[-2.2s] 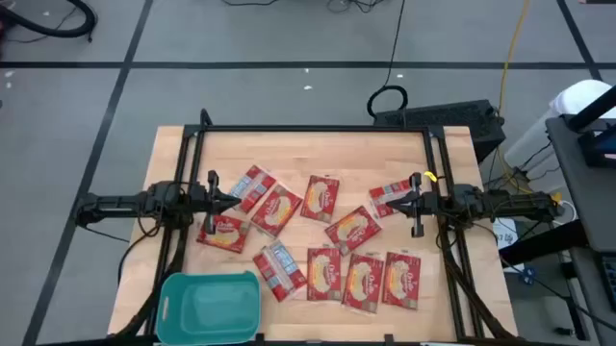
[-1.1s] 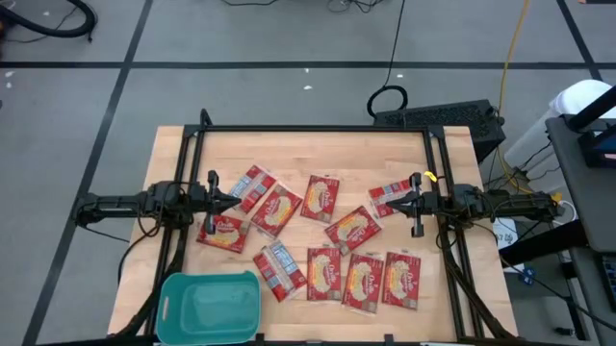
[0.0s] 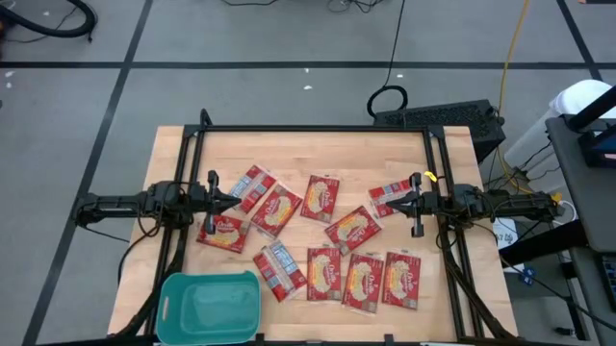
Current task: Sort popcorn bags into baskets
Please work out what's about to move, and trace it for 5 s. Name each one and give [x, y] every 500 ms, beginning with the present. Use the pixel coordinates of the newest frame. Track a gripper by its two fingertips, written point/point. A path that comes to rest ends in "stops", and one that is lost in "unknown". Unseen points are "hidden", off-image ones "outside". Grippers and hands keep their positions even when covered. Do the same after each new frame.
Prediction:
robot's left gripper: [241, 201]/[241, 202] [241, 201]/[241, 202] [241, 200]/[241, 202] [241, 198]/[241, 199] [240, 197]/[240, 198] [225, 185]/[225, 186] [212, 164]/[211, 166] [244, 182]/[244, 183] [252, 186]/[252, 188] [253, 193]/[253, 194] [252, 201]/[253, 208]
robot's right gripper: [385, 206]/[385, 206] [385, 206]/[385, 206] [385, 206]/[385, 206] [386, 206]/[386, 206] [386, 205]/[386, 205] [386, 200]/[386, 200] [386, 201]/[386, 201] [384, 198]/[384, 198] [384, 180]/[384, 180] [363, 161]/[363, 161] [348, 175]/[348, 175]

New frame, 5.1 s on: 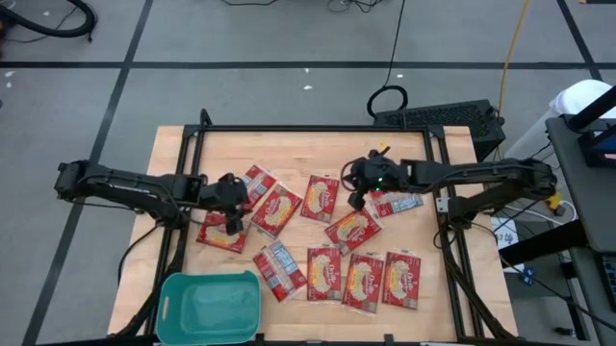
red popcorn bag: [276, 210] [276, 210] [278, 209] [287, 200] [295, 192] [301, 190] [301, 193] [296, 200] [292, 208] [288, 217] [284, 227]
robot's left gripper: [251, 203]/[252, 212] [252, 215]/[253, 228] [255, 216]/[256, 228] [262, 215]/[262, 216] [271, 201]/[271, 201] [283, 202]/[283, 202] [291, 206]/[291, 206] [282, 198]/[283, 202] [277, 207]/[277, 223] [279, 202]/[280, 223] [279, 222]/[278, 233]
robot's right gripper: [343, 178]/[343, 178] [322, 197]/[322, 197] [320, 201]/[320, 201] [315, 207]/[315, 207] [311, 206]/[311, 205] [299, 218]/[304, 205] [305, 205]/[308, 199] [305, 207]/[305, 205] [301, 219]/[301, 218] [302, 220]/[302, 219] [302, 229]/[302, 228]

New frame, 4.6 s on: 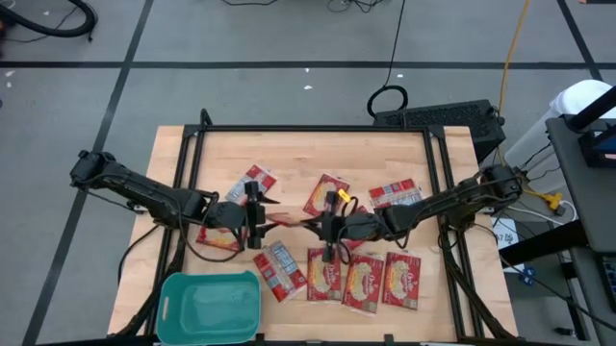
red popcorn bag: [287, 219] [284, 226] [283, 224] [244, 252] [228, 286] [222, 294] [221, 299] stops
robot's left gripper: [280, 205]/[281, 224] [279, 226]/[278, 233] [264, 224]/[264, 226] [229, 254]/[229, 256] [211, 287]/[211, 288] [208, 293]/[208, 295] [209, 295]/[208, 299] [224, 281]/[224, 285] [246, 229]/[246, 233] [266, 214]/[267, 218] [285, 214]/[285, 218]
robot's right gripper: [300, 223]/[300, 222] [303, 230]/[303, 229] [306, 228]/[307, 222] [307, 231]/[308, 222] [308, 232]/[309, 223] [308, 232]/[309, 223] [308, 232]/[309, 223] [308, 231]/[309, 222] [321, 213]/[323, 205] [332, 199]/[334, 192] [342, 200]/[342, 186]

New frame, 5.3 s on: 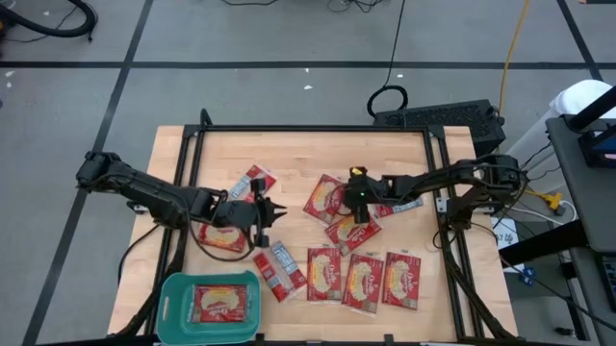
red popcorn bag: [326, 197] [325, 198] [318, 195] [320, 195] [322, 196] [323, 196] [322, 197] [320, 199] [319, 199] [314, 200] [311, 201]
robot's left gripper: [286, 207]/[287, 211] [291, 198]/[292, 202] [292, 193]/[293, 198] [294, 195]/[294, 199] [292, 195]/[293, 199] [294, 196]/[295, 200] [295, 195]/[296, 199] [297, 194]/[298, 198] [302, 196]/[303, 199] [298, 199]/[299, 202] [297, 201]/[298, 204]
robot's right gripper: [342, 200]/[342, 188] [340, 200]/[338, 190] [329, 200]/[328, 199] [322, 195]/[322, 195] [325, 190]/[325, 190] [339, 183]/[341, 179] [337, 187]/[343, 178] [336, 201]/[341, 194] [342, 198]/[350, 190] [332, 199]/[339, 193] [329, 201]/[335, 197]

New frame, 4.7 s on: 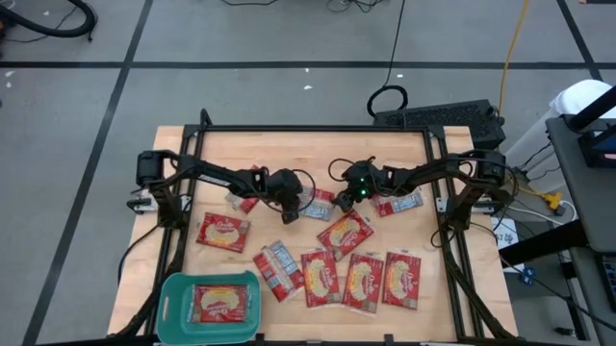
red popcorn bag: [311, 201] [310, 201] [307, 202] [303, 203] [305, 210] [302, 203] [297, 193] [301, 200] [303, 206] [301, 213] [296, 227]
robot's left gripper: [298, 199]/[299, 202] [296, 202]/[297, 205] [295, 201]/[296, 204] [294, 182]/[295, 190] [295, 198]/[296, 214] [294, 201]/[294, 203] [287, 194]/[287, 195] [292, 203]/[292, 205] [289, 202]/[289, 208] [258, 197]/[261, 207] [263, 216]/[264, 228]
robot's right gripper: [330, 202]/[336, 197] [327, 202]/[331, 197] [327, 194]/[327, 194] [323, 191]/[323, 191] [319, 196]/[319, 196] [318, 192]/[318, 192] [321, 191]/[323, 181] [314, 211]/[315, 195] [307, 207]/[307, 206] [311, 218]/[311, 217] [309, 231]/[309, 230]

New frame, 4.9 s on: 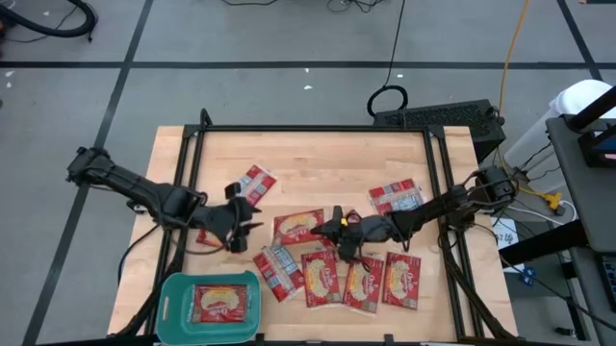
red popcorn bag: [298, 227] [286, 228] [270, 229] [270, 234] [253, 252] [229, 279] [220, 294] [221, 300] stops
robot's left gripper: [262, 212]/[263, 224] [265, 222]/[266, 235] [269, 225]/[269, 248] [266, 233]/[266, 238] [252, 248]/[252, 249] [221, 284]/[221, 285] [212, 298]/[212, 300] [217, 299]/[217, 301] [220, 296]/[220, 309] [222, 281]/[223, 297] [239, 225]/[242, 234]
robot's right gripper: [311, 232]/[311, 232] [297, 233]/[296, 231] [280, 228]/[280, 226] [279, 231]/[279, 230] [279, 238]/[280, 230] [281, 240]/[282, 224] [284, 239]/[284, 224] [284, 237]/[285, 222] [284, 237]/[285, 222] [286, 238]/[287, 223] [285, 219]/[287, 205]

